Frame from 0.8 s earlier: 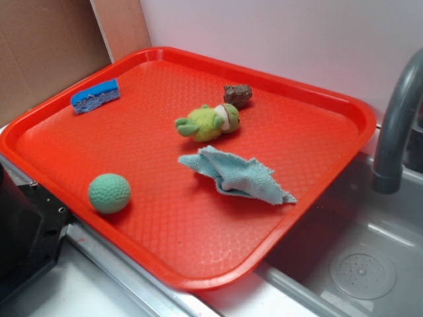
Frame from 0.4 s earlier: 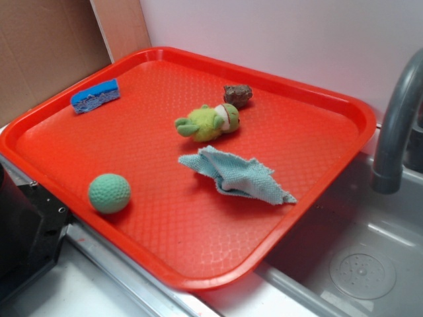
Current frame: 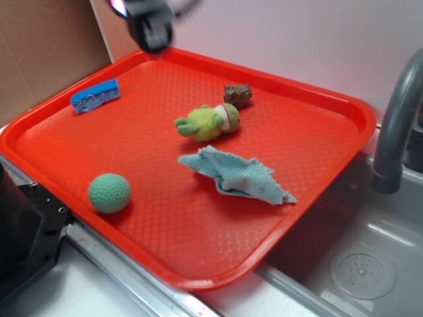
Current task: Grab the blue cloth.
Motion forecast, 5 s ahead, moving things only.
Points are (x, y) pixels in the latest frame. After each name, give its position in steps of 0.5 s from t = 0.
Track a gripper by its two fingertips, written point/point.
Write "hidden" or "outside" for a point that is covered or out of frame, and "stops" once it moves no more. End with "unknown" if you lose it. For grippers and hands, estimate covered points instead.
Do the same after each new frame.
light blue cloth: (236, 176) (236, 176) (236, 176) (236, 176) (236, 176) (242, 173) (238, 165) (165, 83) (101, 54) (66, 28) (56, 15)
robot's right gripper: (140, 23)/(163, 52) (235, 76)/(223, 118) (237, 77)/(224, 119) (233, 102)/(213, 146) (254, 152)/(224, 196) (270, 177)/(247, 207) (253, 181)/(243, 195) (162, 82)/(159, 94) (110, 59)/(113, 67) (95, 55)/(105, 58) outside/(106, 3)

